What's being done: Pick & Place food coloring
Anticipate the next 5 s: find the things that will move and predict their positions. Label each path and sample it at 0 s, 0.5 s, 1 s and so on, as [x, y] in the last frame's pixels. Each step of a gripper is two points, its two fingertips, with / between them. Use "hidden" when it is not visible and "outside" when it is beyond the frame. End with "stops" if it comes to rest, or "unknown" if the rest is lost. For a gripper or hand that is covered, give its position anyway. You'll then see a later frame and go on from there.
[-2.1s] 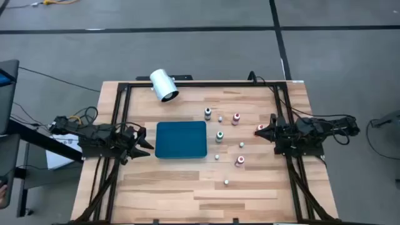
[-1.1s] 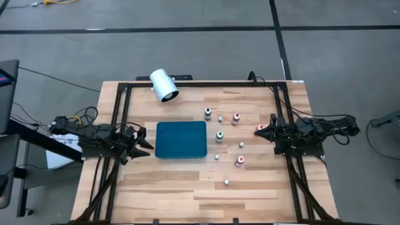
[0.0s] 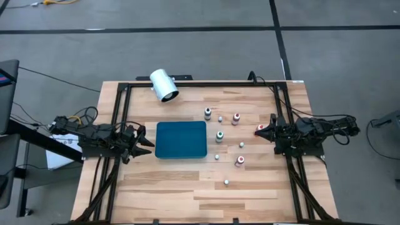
robot's right gripper: [254, 134]/[254, 134] [254, 134]/[254, 134] [254, 134]/[254, 133] [255, 131]/[255, 131] [267, 112]/[267, 112] [264, 110]/[264, 110] [265, 123]/[267, 120] [262, 128]/[267, 121] [260, 127]/[266, 120] [257, 130]/[264, 123] [260, 134]/[266, 127]

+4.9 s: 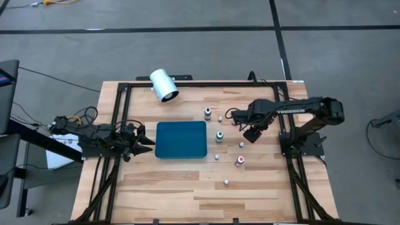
red food coloring bottle: [259, 131] [259, 131] [259, 131] [259, 131] [259, 131] hidden hidden hidden hidden hidden [233, 128]
robot's right gripper: [259, 133]/[265, 126] [253, 133]/[259, 126] [254, 131]/[258, 126] [255, 130]/[258, 126] [255, 131]/[259, 126] [257, 135]/[263, 128] [256, 136]/[261, 130] [256, 135]/[260, 131] [258, 135]/[261, 131] [255, 132]/[258, 127] [235, 129]/[237, 124]

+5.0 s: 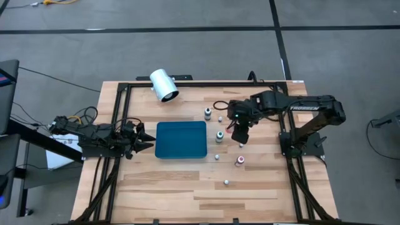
red food coloring bottle: [233, 128] [214, 133] [210, 130] [206, 126] [202, 124] hidden hidden hidden hidden hidden hidden
robot's right gripper: [235, 129]/[237, 124] [218, 135]/[218, 128] [216, 135]/[215, 127] [213, 122]/[215, 116] [205, 126]/[206, 119] [203, 128]/[204, 121] [203, 131]/[204, 125] [200, 133]/[201, 127] [199, 133]/[199, 126] [198, 135]/[198, 128] [200, 136]/[201, 129]

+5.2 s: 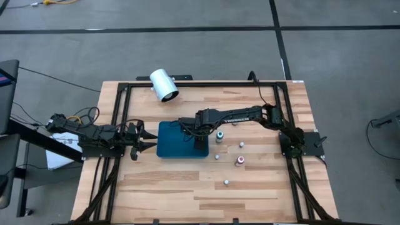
robot's right gripper: [200, 136]/[201, 129] [201, 137]/[202, 128] [201, 135]/[202, 126] [206, 132]/[206, 122] [207, 125]/[207, 115] [204, 121]/[206, 111] [203, 124]/[205, 114] [210, 119]/[213, 110] [231, 121]/[234, 111] [239, 121]/[241, 112] [237, 121]/[238, 112]

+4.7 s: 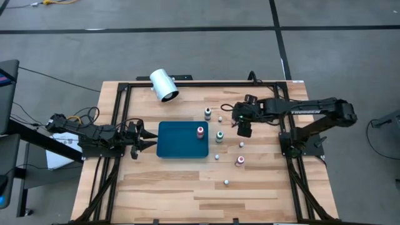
pink food coloring bottle: [236, 119] hidden hidden hidden hidden hidden hidden [222, 116] [213, 122] [201, 128] [192, 136]
robot's left gripper: [157, 137]/[157, 143] [157, 137]/[157, 143] [157, 137]/[157, 142] [157, 137]/[157, 142] [157, 136]/[157, 142] [157, 136]/[157, 142] [156, 130]/[155, 136] [154, 127]/[153, 132] [161, 123]/[162, 129] [177, 121]/[179, 128] [185, 131]/[186, 138]
robot's right gripper: [238, 121]/[240, 111] [238, 120]/[239, 111] [236, 120]/[237, 111] [237, 118]/[237, 113] [236, 117]/[236, 115] [236, 117]/[236, 116] [234, 117]/[234, 116] [227, 113]/[227, 112] [219, 118]/[219, 117] [209, 124]/[209, 123] [197, 134]/[196, 133]

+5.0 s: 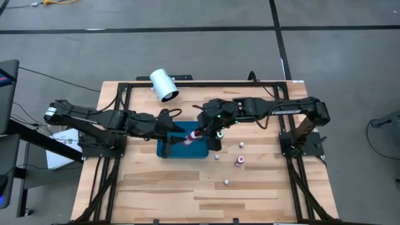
robot's right gripper: [196, 134]/[196, 133] [190, 132]/[190, 131] [189, 133]/[189, 131] [189, 133]/[189, 131] stops

